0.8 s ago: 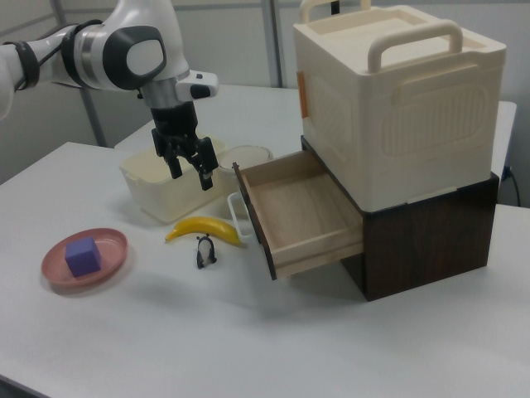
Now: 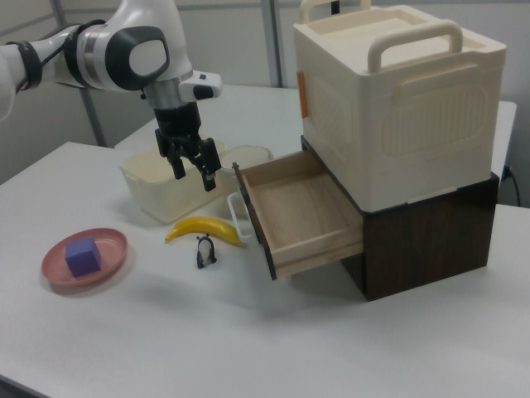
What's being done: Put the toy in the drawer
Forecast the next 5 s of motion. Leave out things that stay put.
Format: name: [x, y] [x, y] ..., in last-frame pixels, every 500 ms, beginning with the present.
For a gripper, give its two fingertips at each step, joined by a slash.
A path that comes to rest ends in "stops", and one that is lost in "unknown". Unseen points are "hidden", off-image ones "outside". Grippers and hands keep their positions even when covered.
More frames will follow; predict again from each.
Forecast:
small gray toy animal: [205, 251] [205, 251] [205, 251] [205, 251] [205, 251] [205, 251] [205, 251] [205, 251] [205, 251] [202, 246] [196, 237]
gripper: [211, 189]/[183, 178] [211, 189]/[183, 178] [211, 189]/[183, 179] [209, 193]/[182, 182] [209, 193]/[181, 182] [207, 201]/[175, 193] [205, 215]/[168, 216] [213, 227]/[179, 231] [212, 241]/[183, 247] [212, 249]/[194, 253] [212, 245]/[199, 249]

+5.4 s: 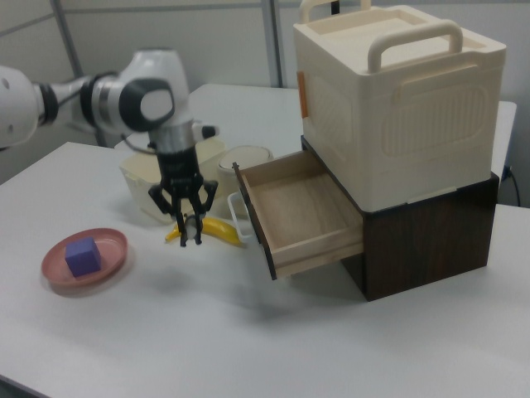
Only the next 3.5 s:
small gray toy animal: [190, 229] [211, 197] [240, 171] [272, 167] [300, 198] [317, 221] [317, 228] [317, 229]
gripper: [200, 230]/[185, 231] [218, 195]/[202, 194] [246, 169]/[231, 168] [277, 156]/[265, 155] [293, 167]/[276, 169] [293, 165]/[264, 166] [246, 172]/[216, 164] [231, 166]/[203, 156]

